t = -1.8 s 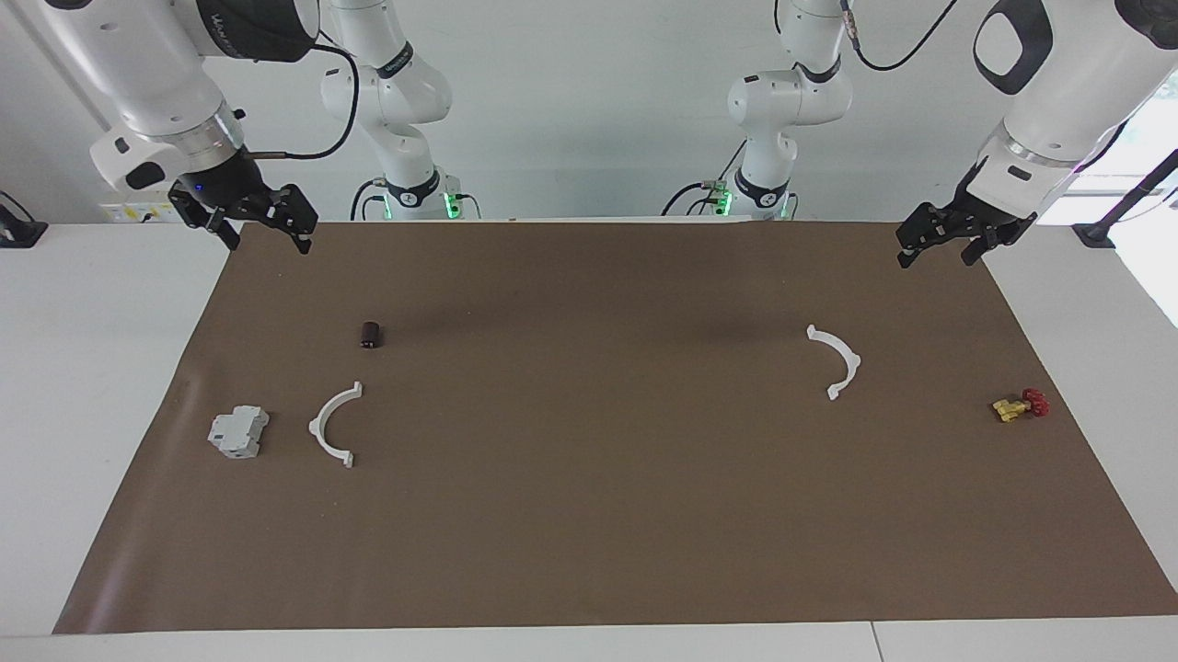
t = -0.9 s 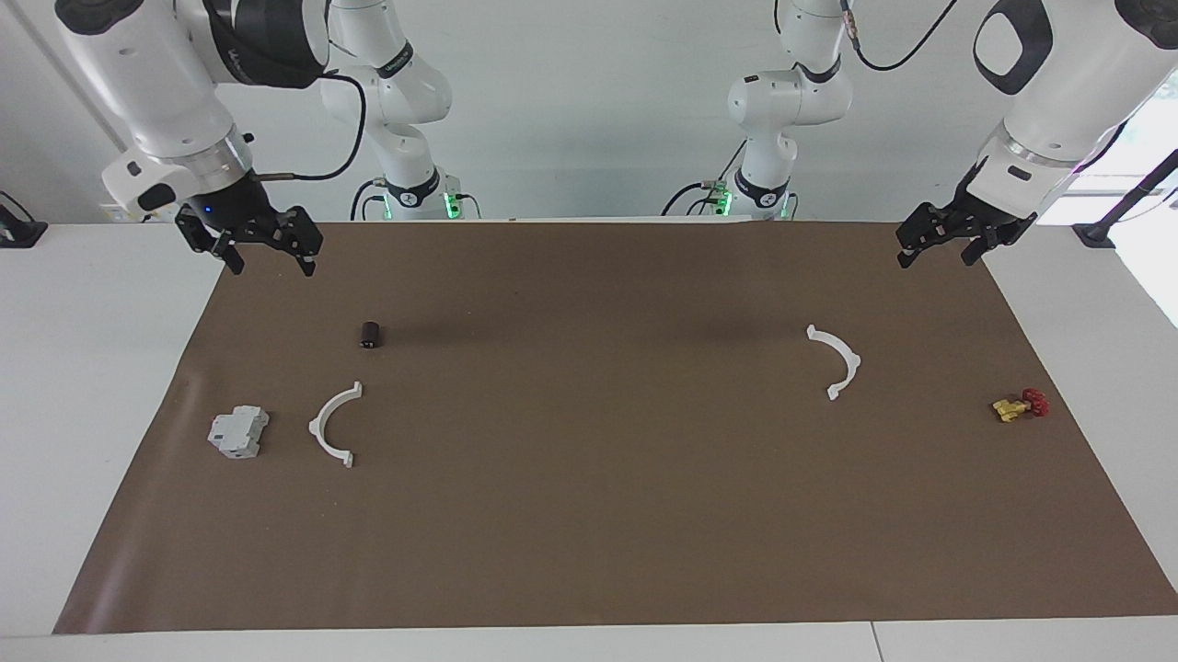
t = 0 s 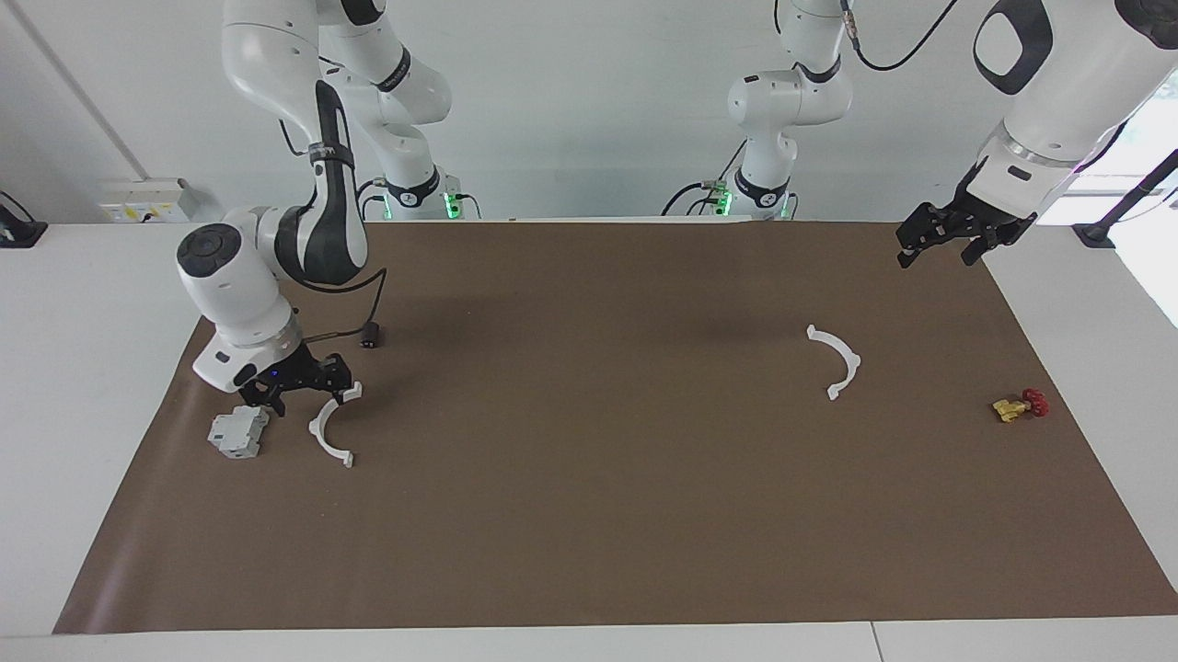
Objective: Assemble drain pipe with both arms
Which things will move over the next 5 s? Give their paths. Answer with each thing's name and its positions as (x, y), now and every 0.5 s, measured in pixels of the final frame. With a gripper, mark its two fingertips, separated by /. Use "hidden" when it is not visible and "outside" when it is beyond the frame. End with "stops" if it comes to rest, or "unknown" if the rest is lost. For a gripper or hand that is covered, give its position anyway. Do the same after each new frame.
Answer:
white half-ring pipe clamp: (335, 423) (335, 423) (335, 423) (370, 415) (466, 399) (553, 385) stops
white half-ring pipe clamp: (836, 362) (836, 362) (836, 362) (836, 362) (836, 362) (836, 362) (836, 362) (830, 363) (796, 367) (716, 376) (662, 389)
robot's left gripper: (907, 263)/(966, 260) (907, 263)/(966, 260) (907, 259)/(966, 256) (891, 286)/(946, 283) (847, 327)/(897, 326) (826, 361)/(870, 361) (836, 363)/(864, 363) (849, 364)/(859, 364) (818, 369)/(829, 369) (712, 379)/(724, 379) (645, 403)/(656, 403)
robot's right gripper: (290, 423)/(332, 413) (296, 428)/(330, 420) (305, 430)/(328, 425) (315, 429)/(327, 426) (476, 395)/(488, 395) (526, 388)/(538, 388) (520, 389)/(539, 389) (427, 347)/(484, 351) (278, 234)/(341, 238) (261, 247)/(326, 251) (253, 249)/(320, 251)

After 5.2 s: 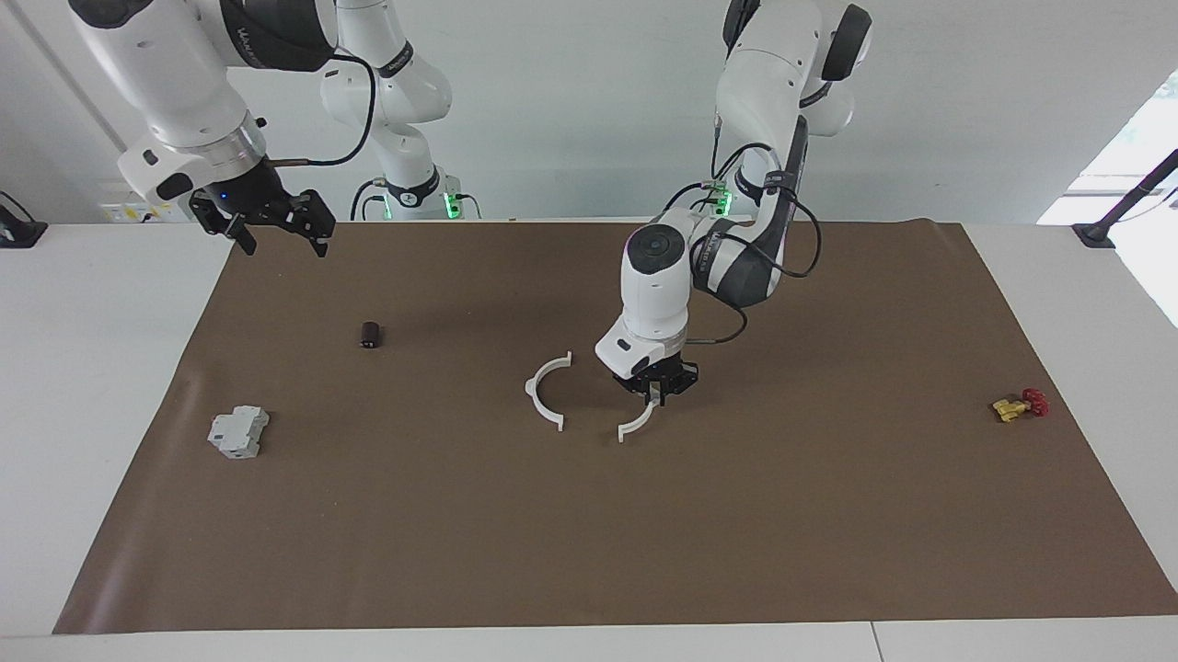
white half-ring pipe clamp: (637, 397) (591, 393) (589, 393) stops
robot's left gripper: (630, 404)/(641, 404) (601, 397)/(612, 398) (598, 397)/(609, 398) (592, 392)/(602, 393) (590, 392)/(604, 393) (574, 394)/(617, 398) (670, 383)/(723, 381) (793, 360)/(849, 353) (869, 324)/(925, 317) (919, 273)/(978, 268) (921, 264)/(980, 259)

